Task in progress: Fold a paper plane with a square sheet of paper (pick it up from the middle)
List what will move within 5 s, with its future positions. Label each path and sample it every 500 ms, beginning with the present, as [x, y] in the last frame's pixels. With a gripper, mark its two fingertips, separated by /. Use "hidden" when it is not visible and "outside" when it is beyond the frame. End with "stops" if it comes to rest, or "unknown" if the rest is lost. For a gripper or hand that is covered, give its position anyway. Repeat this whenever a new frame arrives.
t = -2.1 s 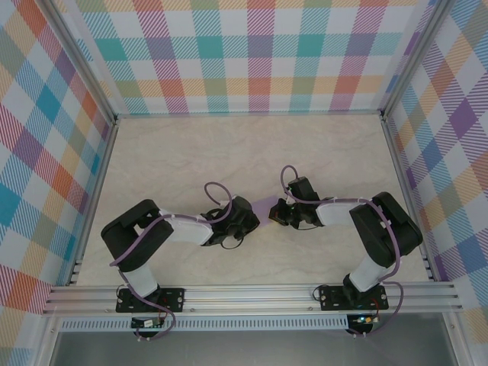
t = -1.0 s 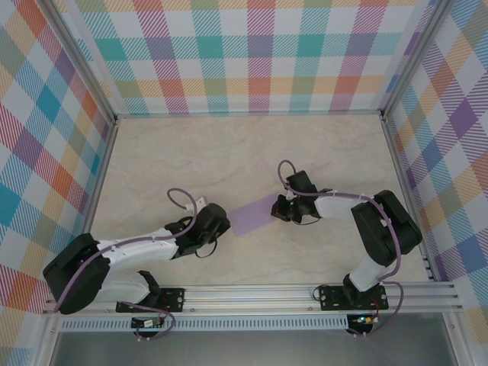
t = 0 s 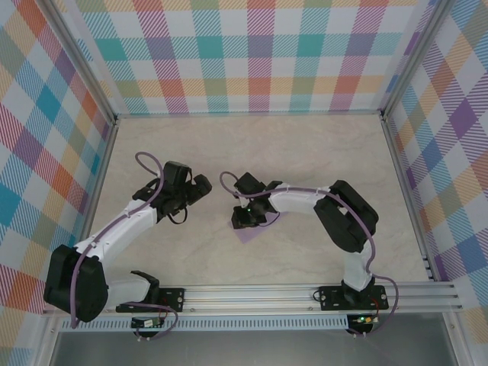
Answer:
robot's left gripper: [183, 201]/[205, 186] [197, 207]/[218, 193] [200, 209]/[220, 196] [208, 216]/[227, 202] [220, 227]/[238, 214] [228, 235]/[243, 224] [234, 243]/[247, 234] [235, 243]/[249, 235] [237, 245]/[252, 238] stops
robot's right gripper: [236, 227]/[241, 227] [255, 213]/[269, 213] [262, 209]/[278, 212] [249, 206]/[261, 205] [255, 199]/[263, 200] [257, 201]/[264, 202] stops

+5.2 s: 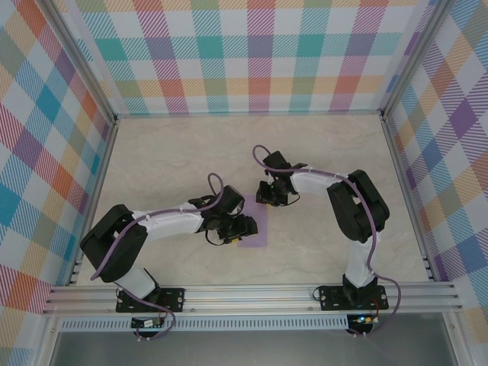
robot's left gripper: [242, 238]/[255, 234] [245, 223]/[257, 219] [244, 220]/[255, 216] [245, 228]/[251, 225] [243, 232]/[249, 229] [247, 233]/[252, 230] [253, 230]/[260, 226] [254, 228]/[262, 223] [254, 227]/[261, 223] stops
robot's right gripper: [260, 202]/[264, 203] [260, 202]/[264, 203] [260, 201]/[264, 202] [263, 203]/[264, 204] [262, 222]/[262, 222] [262, 224]/[263, 224] [263, 223]/[264, 223] [268, 220]/[276, 223] [262, 221]/[269, 224] [264, 223]/[264, 223] [263, 222]/[264, 222]

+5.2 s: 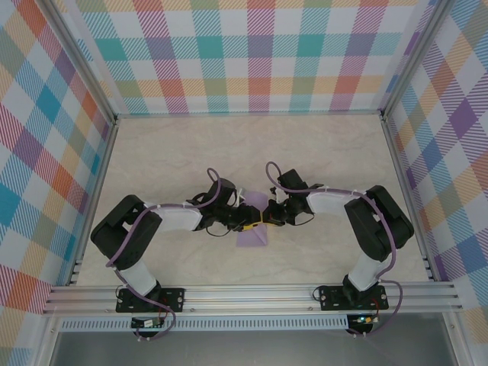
robot's left gripper: [257, 224]/[262, 221] [257, 227]/[262, 224] [257, 228]/[261, 225] [256, 228]/[261, 225] [256, 229]/[261, 226] [255, 230]/[260, 227] [254, 230]/[258, 227] [254, 230]/[257, 228] [254, 224]/[257, 222] [251, 224]/[255, 222] [242, 217]/[245, 216]

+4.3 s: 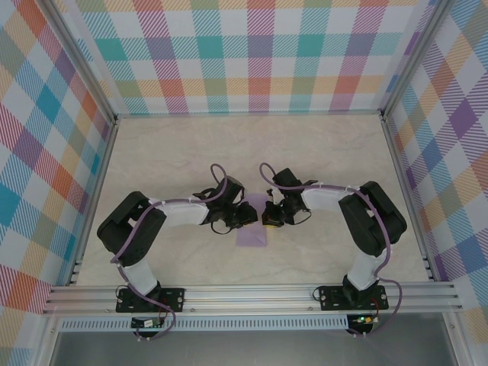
robot's left gripper: [253, 221]/[256, 220] [248, 221]/[251, 220] [240, 210]/[243, 209] [251, 221]/[251, 221] stops
robot's right gripper: [264, 225]/[264, 225] [264, 225]/[264, 225] [264, 225]/[264, 225] [264, 225]/[264, 225] [260, 222]/[260, 222] [253, 234]/[253, 234] [256, 237]/[256, 237] [258, 238]/[259, 238] [253, 239]/[253, 239] [256, 240]/[256, 240] [259, 242]/[259, 242]

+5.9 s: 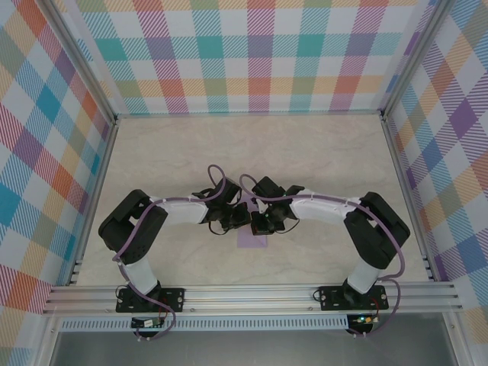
robot's left gripper: [248, 222]/[248, 222] [248, 222]/[248, 222] [248, 222]/[248, 222] [249, 223]/[249, 223] [252, 218]/[252, 218] [254, 227]/[254, 227] [260, 230]/[260, 230] [259, 232]/[259, 232] [259, 234]/[259, 234] [257, 233]/[257, 233] [244, 218]/[244, 218]
robot's right gripper: [255, 233]/[255, 233] [257, 237]/[257, 237] [273, 249]/[273, 249] [260, 228]/[260, 228] [263, 238]/[263, 238] [264, 241]/[264, 241] stops

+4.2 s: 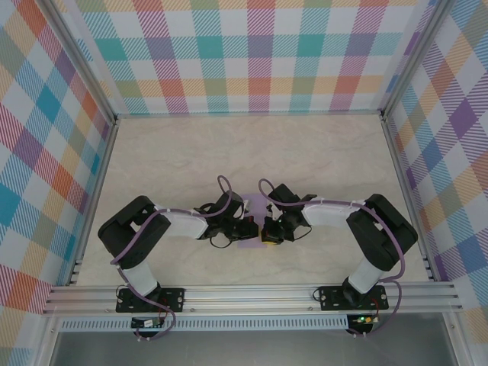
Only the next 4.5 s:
robot's left gripper: [259, 234]/[259, 234] [252, 226]/[252, 226] [240, 213]/[240, 213] [230, 207]/[246, 201] [234, 216]/[252, 206] [238, 223]/[254, 213] [246, 223]/[255, 217] [247, 224]/[255, 219] [251, 222]/[256, 219] [252, 223]/[255, 220]
robot's right gripper: [263, 242]/[263, 242] [264, 242]/[264, 242] [264, 241]/[264, 241] [260, 214]/[270, 217] [257, 217]/[264, 219] [262, 217]/[262, 217] [265, 216]/[265, 216] [266, 217]/[267, 217] [266, 217]/[266, 217] [264, 213]/[269, 215]

